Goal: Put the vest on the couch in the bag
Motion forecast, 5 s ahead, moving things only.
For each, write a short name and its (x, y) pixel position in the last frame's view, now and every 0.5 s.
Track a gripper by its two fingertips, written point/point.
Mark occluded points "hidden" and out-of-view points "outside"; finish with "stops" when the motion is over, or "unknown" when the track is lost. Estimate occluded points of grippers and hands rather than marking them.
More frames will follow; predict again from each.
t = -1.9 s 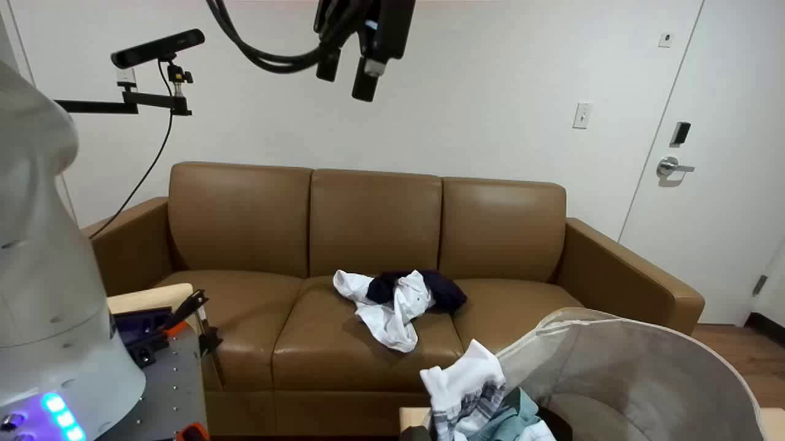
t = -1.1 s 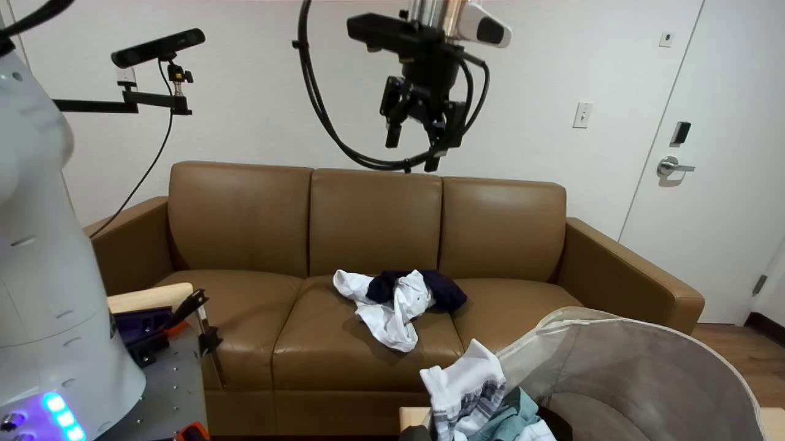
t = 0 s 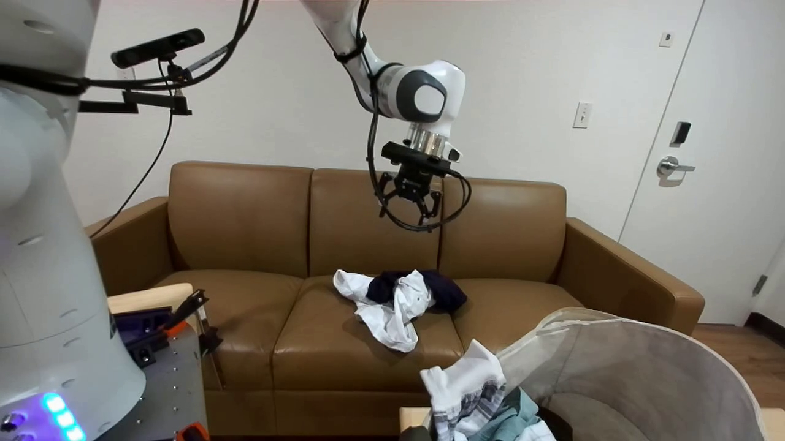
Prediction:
gripper: (416, 231)/(383, 218) (428, 242)/(397, 237) (420, 240)/(394, 240) (408, 249)/(385, 251) (384, 269)/(367, 275) (387, 278)/(371, 286) (398, 265)/(384, 276) (391, 273)/(377, 285) (383, 284)/(373, 292) (375, 287)/(372, 289) (384, 277)/(383, 277)

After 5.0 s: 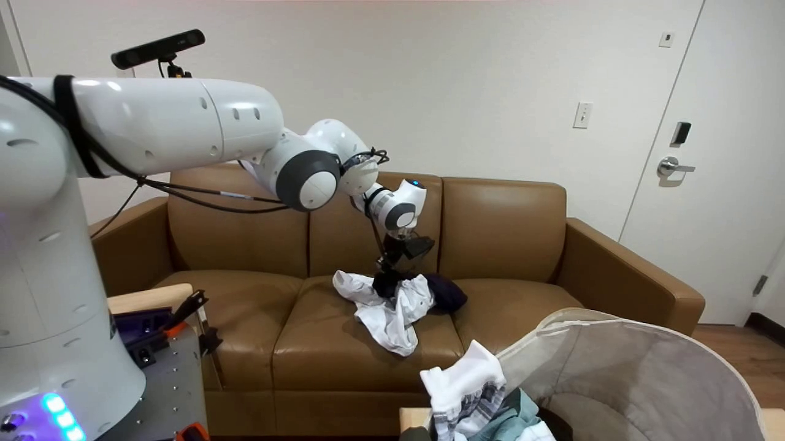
dark navy vest: (422, 290) (431, 269) (437, 247) (453, 230) (488, 191) (485, 173) (477, 177) (452, 181) (455, 162) (459, 144) (464, 123)
gripper: (384, 277)/(383, 277) (421, 231)/(420, 232) (440, 189)/(439, 190) (459, 174)/(458, 175) (497, 104)/(496, 106) (500, 86)/(498, 87) (491, 96)/(489, 98) (461, 86)/(459, 87) (448, 81)/(446, 82) (468, 62)/(465, 63) outside

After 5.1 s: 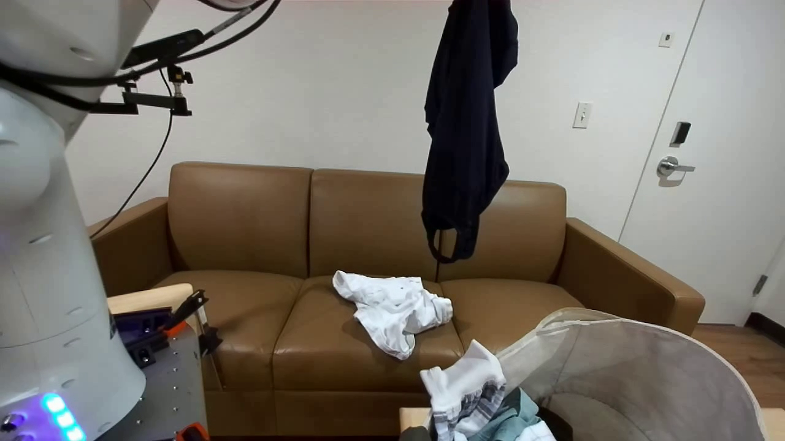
dark navy vest: (465, 120) (460, 119) (502, 104) (455, 125) (485, 122) (547, 167) (585, 179) (601, 165) (590, 203) (606, 245) (619, 286)
gripper: outside outside outside outside outside outside outside outside outside outside (694, 128)/(690, 131)

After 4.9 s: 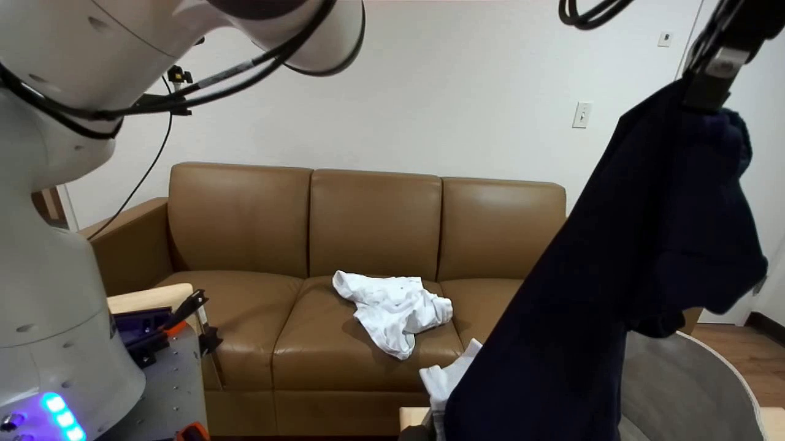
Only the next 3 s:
dark navy vest: (619, 282) (617, 313) (615, 344) (596, 375) (558, 413) (542, 430) (542, 430)
gripper: (698, 114)/(694, 118) (674, 161)/(670, 163) (673, 237)/(670, 238) (646, 299)/(643, 299) (622, 270)/(608, 266) (664, 170)/(626, 181) (706, 160)/(660, 166)

